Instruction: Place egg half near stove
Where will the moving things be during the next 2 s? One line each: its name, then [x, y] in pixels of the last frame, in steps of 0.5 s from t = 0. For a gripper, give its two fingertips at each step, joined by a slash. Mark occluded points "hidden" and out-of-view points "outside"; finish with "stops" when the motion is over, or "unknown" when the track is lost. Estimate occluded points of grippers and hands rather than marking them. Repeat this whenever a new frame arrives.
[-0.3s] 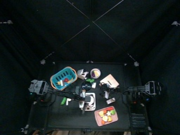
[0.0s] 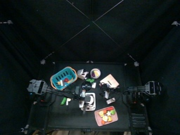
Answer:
robot's left gripper: [90, 100]/[89, 106] [83, 99]/[82, 105] [75, 98]/[74, 103] [73, 94]/[74, 98] [73, 93]/[74, 99]

